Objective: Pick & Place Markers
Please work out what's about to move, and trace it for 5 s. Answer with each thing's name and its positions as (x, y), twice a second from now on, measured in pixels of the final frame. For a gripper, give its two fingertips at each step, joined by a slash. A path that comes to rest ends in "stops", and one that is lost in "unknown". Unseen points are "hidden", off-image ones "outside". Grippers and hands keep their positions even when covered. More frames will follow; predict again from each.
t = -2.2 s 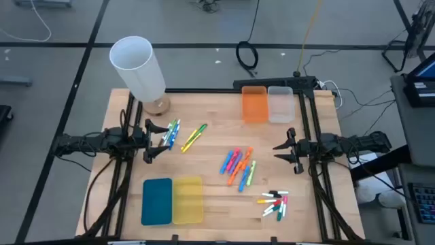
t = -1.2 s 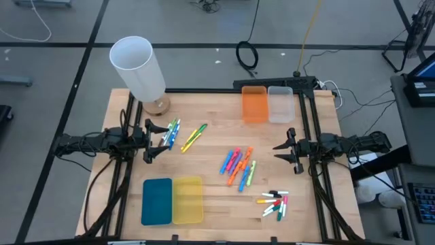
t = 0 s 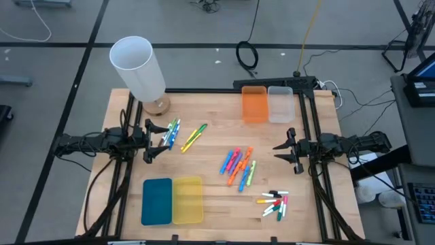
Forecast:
robot's right gripper: (273, 157)/(272, 151) (273, 157)/(272, 151) (273, 157)/(272, 151) (273, 157)/(272, 151) (274, 156)/(273, 150) (274, 155)/(273, 150) (275, 154)/(274, 149) (276, 149)/(275, 144) (277, 148)/(276, 143) stops

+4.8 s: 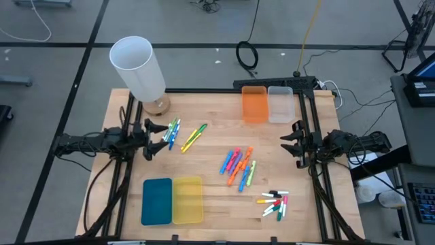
brown marker with white end: (164, 135) (164, 135) hidden hidden hidden (165, 136) (163, 136) (163, 136) (163, 136) (166, 134) (175, 130)
blue marker with white end: (174, 131) (174, 131) (174, 131) (174, 132) (175, 132) (177, 133) (181, 133) stops
robot's left gripper: (169, 128)/(170, 142) (173, 131)/(176, 137) (159, 139)/(162, 140) (154, 137)/(161, 141) (161, 137)/(166, 140) (162, 137)/(166, 139) (152, 135)/(158, 139) (154, 137)/(160, 140) (155, 138)/(160, 141) (159, 140)/(164, 143) (160, 141)/(162, 142)

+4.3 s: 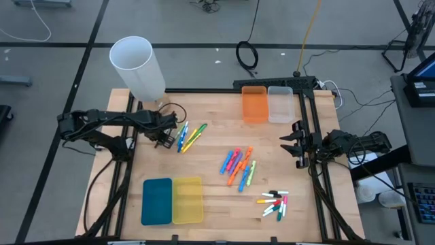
brown marker with white end: (162, 136) (171, 132) (180, 127) (189, 122) (204, 131) (219, 139) (234, 148) (235, 144) (235, 143) (240, 138) (250, 125)
robot's left gripper: (156, 138)/(161, 141) (158, 140)/(163, 143) (162, 139)/(163, 139) (189, 125)/(189, 126) (223, 138)/(223, 140) (238, 147)/(238, 148) (237, 148)/(236, 150) (236, 143)/(236, 145) (236, 144)/(236, 145) (236, 144)/(236, 146) (231, 129)/(231, 140)
robot's right gripper: (279, 147)/(278, 141) (279, 147)/(278, 141) (279, 147)/(278, 141) (276, 140)/(276, 134) (262, 138)/(264, 130) (240, 146)/(242, 136) (238, 147)/(239, 137) (239, 151)/(240, 140) (232, 148)/(233, 138) (232, 144)/(232, 143) (238, 135)/(238, 133)

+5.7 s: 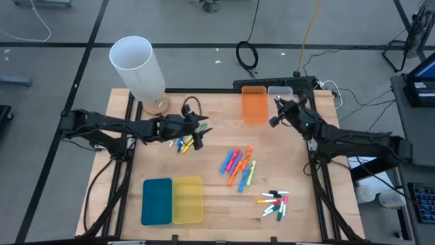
brown marker with white end: (278, 99) (287, 95) (276, 110) (271, 106) stops
light green marker with white end: (177, 133) (177, 133) (177, 133) (177, 133) hidden hidden hidden (180, 132) (196, 122) (239, 114) hidden
robot's left gripper: (208, 117)/(212, 127) (203, 110)/(207, 118) (200, 104)/(205, 113) (184, 121)/(189, 127) (172, 130)/(178, 135) (168, 131)/(175, 136) (168, 136)/(172, 139) (169, 135)/(170, 135) (190, 121)/(190, 121) (209, 120)/(209, 120) (202, 115)/(205, 119)
robot's right gripper: (275, 98)/(276, 97) (284, 94)/(287, 92) (279, 89)/(286, 86) (276, 89)/(282, 85) (275, 90)/(280, 86) (275, 90)/(280, 86) (274, 92)/(278, 87) (274, 92)/(278, 87) (270, 97)/(274, 92) (260, 113)/(262, 106) (250, 114)/(254, 107)

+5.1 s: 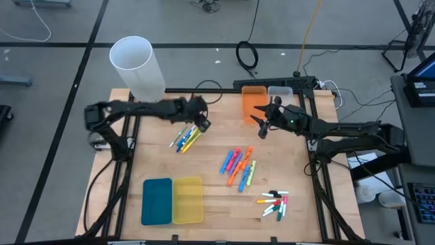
light green marker with white end: hidden (175, 103) (174, 103) (178, 106) (182, 110) (190, 104) (211, 96) (235, 119) (237, 125) (241, 126) (251, 132)
robot's left gripper: (197, 112)/(202, 116) (176, 98)/(185, 103) (175, 100)/(184, 105) (174, 105)/(184, 108) (179, 111)/(182, 113) (185, 111)/(186, 112) (210, 102)/(210, 103) (233, 120)/(233, 121) (234, 126)/(234, 127) (234, 126)/(234, 127) (231, 129)/(231, 129)
robot's right gripper: (250, 115)/(253, 108) (250, 116)/(254, 108) (250, 116)/(254, 109) (250, 116)/(254, 109) (250, 117)/(253, 109) (250, 117)/(253, 110) (250, 117)/(253, 109) (243, 124)/(245, 115) (240, 130)/(241, 121) (232, 132)/(233, 123) (241, 133)/(241, 132)

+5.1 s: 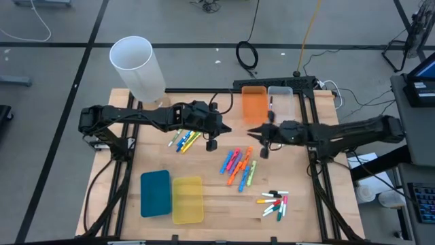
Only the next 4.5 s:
light green marker with white end: (254, 133) hidden hidden (295, 153) (286, 149) hidden (278, 101) (283, 105) (286, 108) (286, 108)
robot's left gripper: (231, 129)/(231, 130) (228, 117)/(229, 122) (227, 117)/(227, 123) (225, 118)/(226, 124) (228, 120)/(228, 126) (228, 120)/(228, 127) (226, 121)/(227, 127) (206, 119)/(208, 125) (178, 118)/(185, 125) (171, 130)/(178, 136)
robot's right gripper: (249, 133)/(249, 131) (284, 151)/(287, 142) (284, 151)/(288, 144) (288, 156)/(290, 152) (284, 152)/(284, 152) (266, 131)/(266, 131) (272, 88)/(272, 88) (269, 89)/(275, 86) (256, 97)/(261, 89) (252, 108)/(255, 99)

